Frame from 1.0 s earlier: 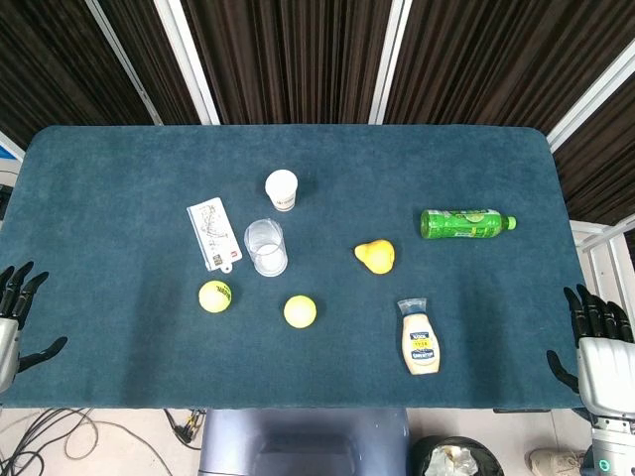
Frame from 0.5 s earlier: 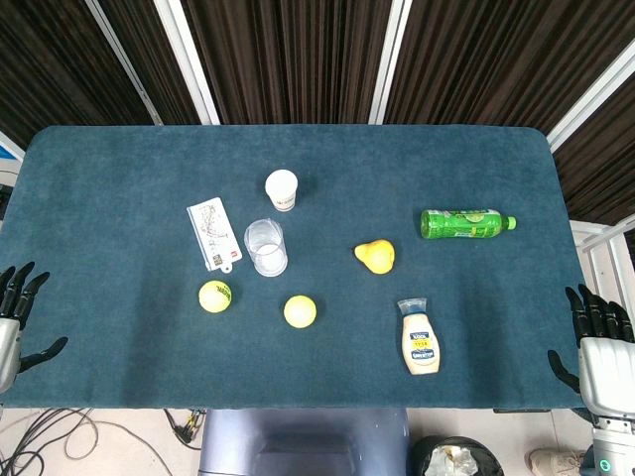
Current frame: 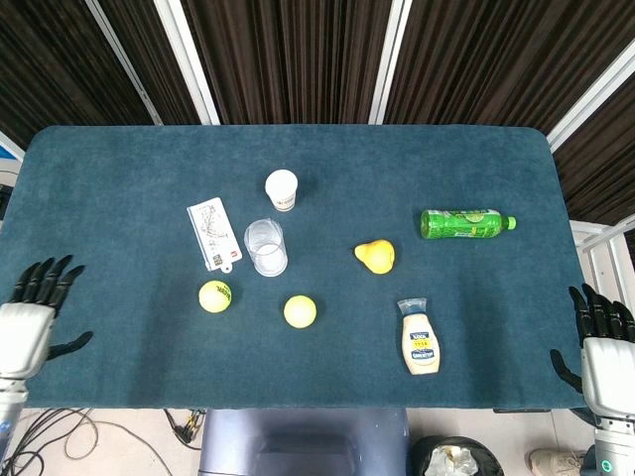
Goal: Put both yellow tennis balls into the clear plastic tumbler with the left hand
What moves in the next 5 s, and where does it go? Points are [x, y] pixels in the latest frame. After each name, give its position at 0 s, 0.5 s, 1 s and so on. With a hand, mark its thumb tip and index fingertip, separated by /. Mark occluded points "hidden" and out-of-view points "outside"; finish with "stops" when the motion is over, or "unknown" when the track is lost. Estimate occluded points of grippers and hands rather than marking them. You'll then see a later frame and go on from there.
yellow tennis ball with black lettering: [215, 297] [215, 297] hidden hidden [215, 297] [219, 262] [250, 237] [257, 243] [266, 258] stops
left robot hand: [91, 333]/[83, 267] [183, 324]/[205, 266] [225, 332]/[257, 280] [218, 326]/[248, 280] [220, 312]/[240, 281] [226, 278]/[239, 249] [257, 256]/[270, 227] [260, 262]/[278, 224] [265, 262]/[288, 217] [275, 311]/[308, 266] [283, 339]/[318, 295]
right robot hand: [554, 350]/[571, 288] [557, 349]/[576, 287] [564, 347]/[586, 285] [564, 347]/[587, 284] [564, 347]/[586, 284] [566, 346]/[590, 284] stops

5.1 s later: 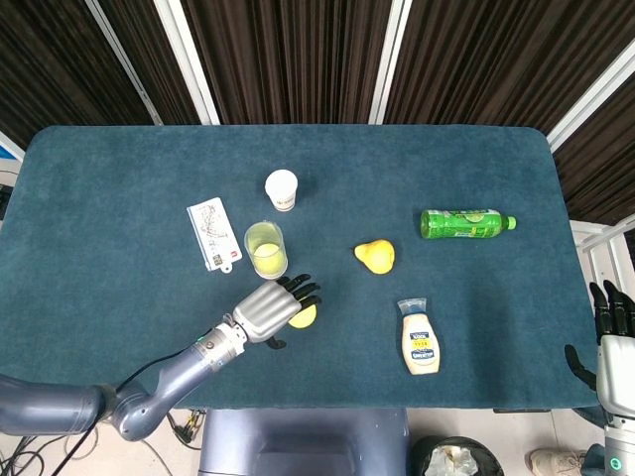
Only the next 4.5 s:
plain yellow tennis ball: [300, 311] [300, 311] [301, 308] [316, 285] [274, 245] [252, 232] [261, 238] [264, 245] stops
left robot hand: [285, 344]/[319, 300] [288, 337]/[321, 296] [298, 327]/[322, 299] [317, 303]/[336, 275] [277, 264]/[293, 234] [258, 250]/[271, 221] [266, 255]/[280, 226] [268, 262]/[288, 221] [206, 274]/[219, 223] [109, 316]/[102, 259]

